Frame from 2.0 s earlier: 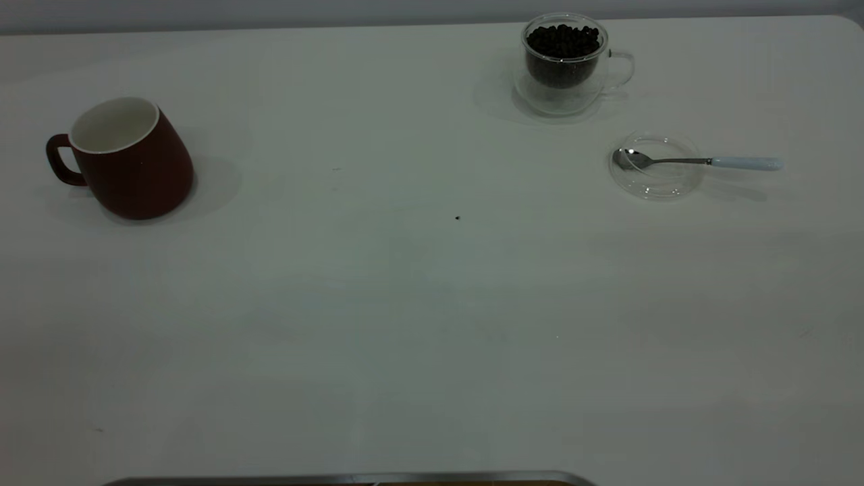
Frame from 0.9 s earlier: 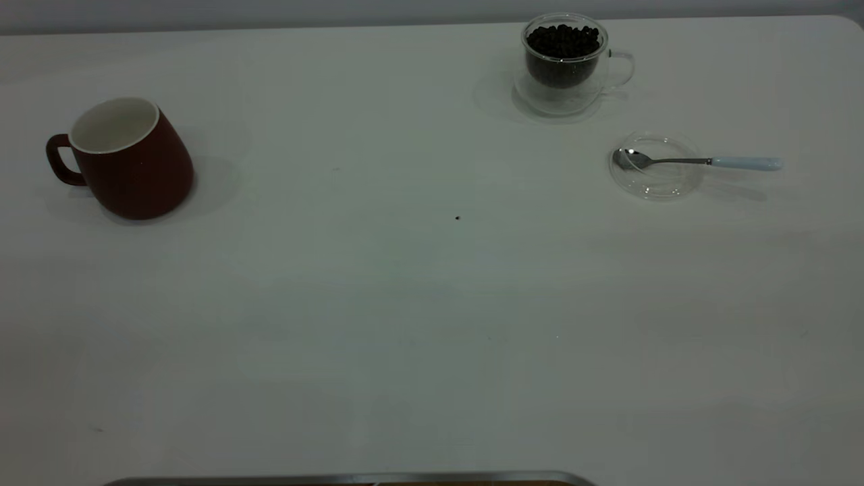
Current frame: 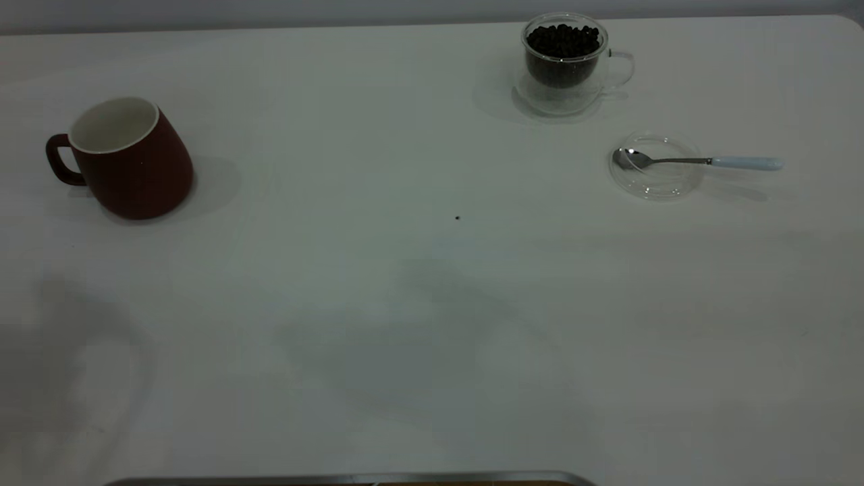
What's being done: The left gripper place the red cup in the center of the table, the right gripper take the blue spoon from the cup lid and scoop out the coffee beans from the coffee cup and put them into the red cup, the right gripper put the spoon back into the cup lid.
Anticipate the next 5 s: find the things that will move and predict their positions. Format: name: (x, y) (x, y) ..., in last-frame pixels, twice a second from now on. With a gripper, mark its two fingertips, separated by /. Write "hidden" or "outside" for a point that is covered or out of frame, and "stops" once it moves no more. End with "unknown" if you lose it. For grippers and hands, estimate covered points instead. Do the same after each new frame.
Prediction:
red cup: (127, 158) (127, 158) (127, 158) (127, 158) (137, 156) (198, 151) (297, 152) (368, 154) (387, 155) stops
robot's left gripper: outside outside outside (33, 104)/(25, 144) (69, 121)/(62, 160) (131, 110)/(125, 150) (257, 114)/(254, 156) (339, 115)/(340, 159) outside outside outside

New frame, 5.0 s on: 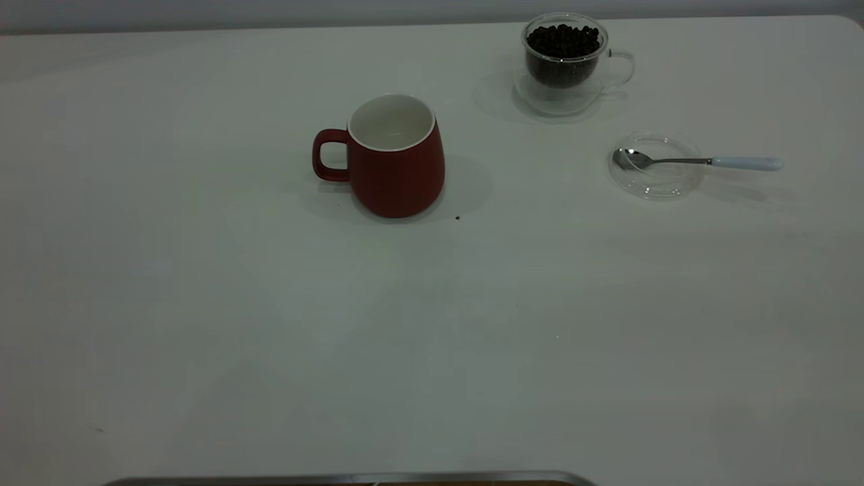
robot's right gripper: outside outside outside outside outside outside outside outside/(816, 11) (751, 35)/(794, 79) (743, 98)/(779, 143) (753, 135)/(784, 179)

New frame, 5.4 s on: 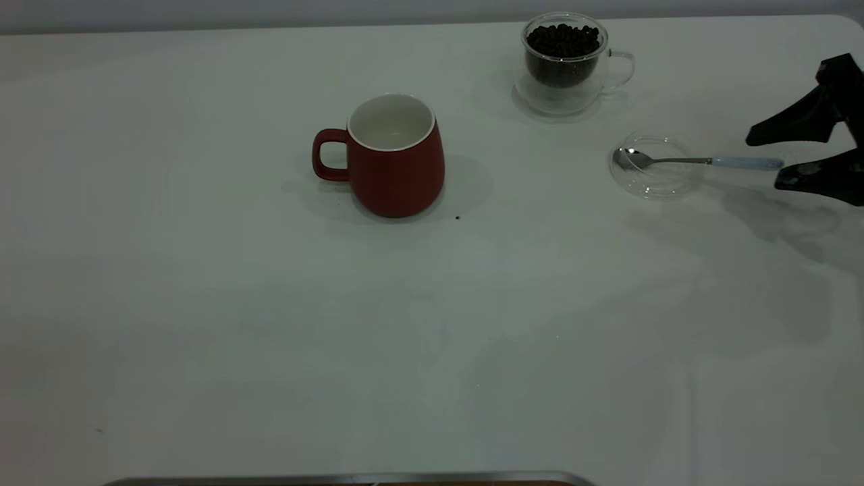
blue-handled spoon: (698, 161) (697, 160) (696, 159) (695, 158) (693, 154) (690, 149) (690, 149) (706, 138) (672, 45) (647, 9) (644, 16)
robot's right gripper: (750, 137)/(776, 180) (737, 145)/(761, 185) (728, 148)/(750, 184) (732, 152)/(747, 175) (733, 156)/(741, 169) (731, 154)/(737, 165) (727, 157)/(731, 165) (754, 138)/(758, 145) (743, 56)/(746, 65) (671, 5)/(677, 12) (668, 18)/(675, 23)

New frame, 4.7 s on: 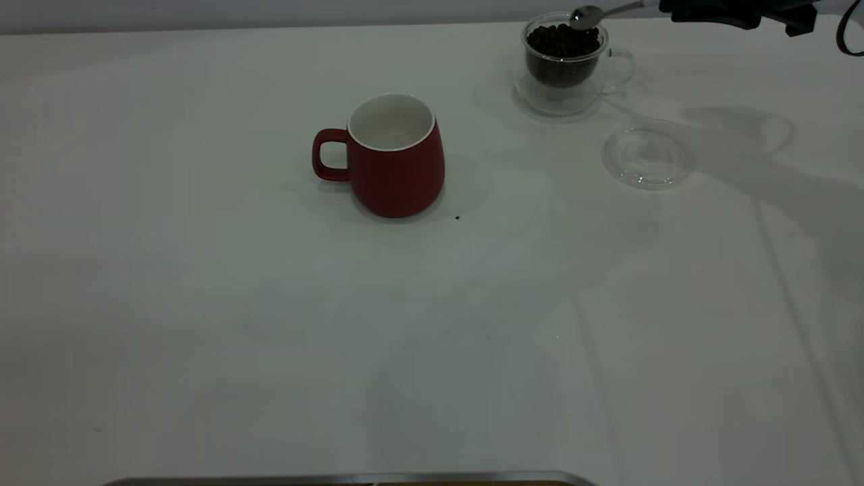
blue-handled spoon: (640, 5) (646, 22) (640, 30) (636, 37) (638, 37) (643, 34) (646, 24) (643, 9) (598, 1) (525, 32) (464, 71)
robot's right gripper: (665, 6)/(672, 12) (662, 23)/(670, 27) (638, 41)/(645, 47) (651, 44)/(656, 52) (661, 42)/(665, 50) (658, 37)/(662, 47) (674, 26)/(677, 37) (675, 10)/(676, 21) outside/(651, 7) (575, 29)/(577, 41) (502, 64)/(506, 76)

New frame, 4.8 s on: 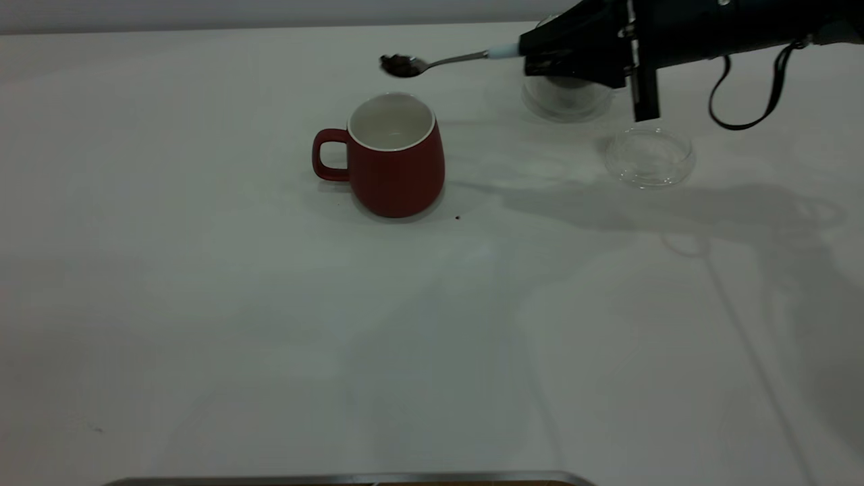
blue-handled spoon: (471, 57) (454, 93) (460, 86) (459, 90) (493, 74) (548, 63) (669, 70) (707, 84) (701, 104) (672, 107) (647, 110)
clear glass lid: (648, 158) (648, 158) (648, 158) (648, 158) (648, 158) (648, 158) (648, 158) (648, 158) (640, 153) (623, 142) (608, 137)
robot's right gripper: (524, 50)/(526, 62) (500, 85)/(504, 95) (505, 83)/(509, 89) (506, 91)/(510, 92) (499, 68)/(503, 75) (592, 49)/(598, 57) (706, 52)/(715, 59) (745, 59)/(754, 65) (732, 96)/(741, 103) (694, 100)/(702, 107) (676, 111)/(682, 118)

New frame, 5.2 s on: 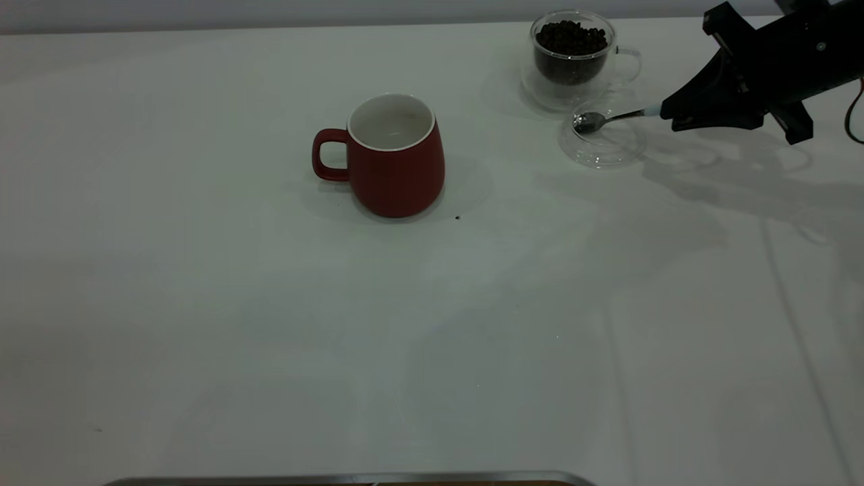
blue-handled spoon: (639, 113) (637, 112) (637, 113) (632, 130) (632, 137) stops
robot's right gripper: (665, 113)/(671, 120) (664, 111)/(670, 118) (663, 114)/(671, 122) (657, 136)/(670, 150) (651, 132)/(676, 160) (670, 143)/(703, 167) outside outside outside outside outside

